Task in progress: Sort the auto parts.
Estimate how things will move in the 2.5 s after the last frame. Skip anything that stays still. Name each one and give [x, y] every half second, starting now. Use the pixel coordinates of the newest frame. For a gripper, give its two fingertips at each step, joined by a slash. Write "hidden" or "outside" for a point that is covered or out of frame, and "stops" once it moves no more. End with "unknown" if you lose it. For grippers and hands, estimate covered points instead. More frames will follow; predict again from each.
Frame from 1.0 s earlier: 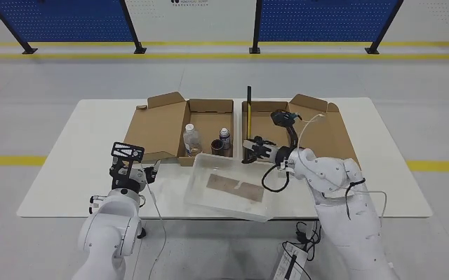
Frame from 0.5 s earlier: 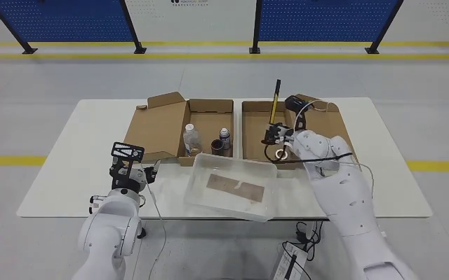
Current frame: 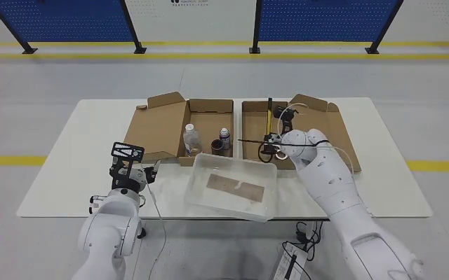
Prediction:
yellow and black hammer: [269, 129] [265, 134] [264, 138] [264, 141] stops
robot's right gripper: [263, 139]/[270, 141] [259, 145]/[267, 147] [255, 146]/[270, 148] [257, 124]/[271, 127] [287, 130]/[296, 137] [300, 141]/[312, 153]

